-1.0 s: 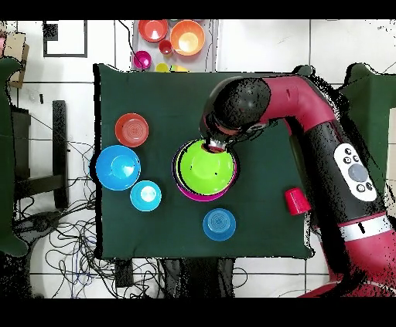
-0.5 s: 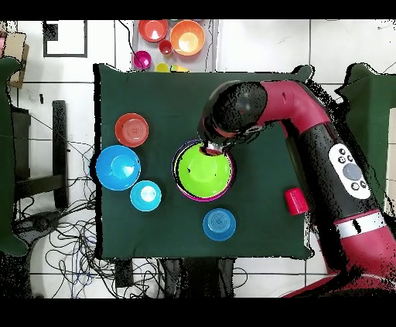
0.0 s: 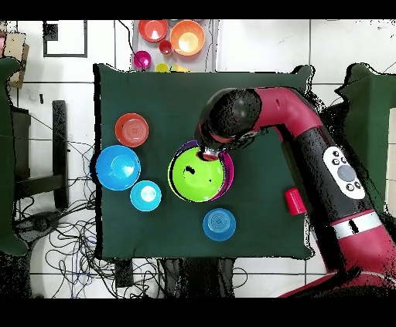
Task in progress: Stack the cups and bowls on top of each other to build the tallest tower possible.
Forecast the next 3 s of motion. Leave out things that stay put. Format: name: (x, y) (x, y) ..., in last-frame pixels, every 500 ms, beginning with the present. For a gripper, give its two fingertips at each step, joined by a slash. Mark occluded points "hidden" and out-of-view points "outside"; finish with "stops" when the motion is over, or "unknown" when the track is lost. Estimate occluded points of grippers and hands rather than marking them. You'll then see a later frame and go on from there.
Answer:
gripper: (202, 153)/(202, 153) (202, 153)/(202, 153) (203, 152)/(203, 152) (204, 156)/(206, 144) (206, 154)/(209, 141) (212, 149)/(215, 135) (215, 137)/(219, 123)

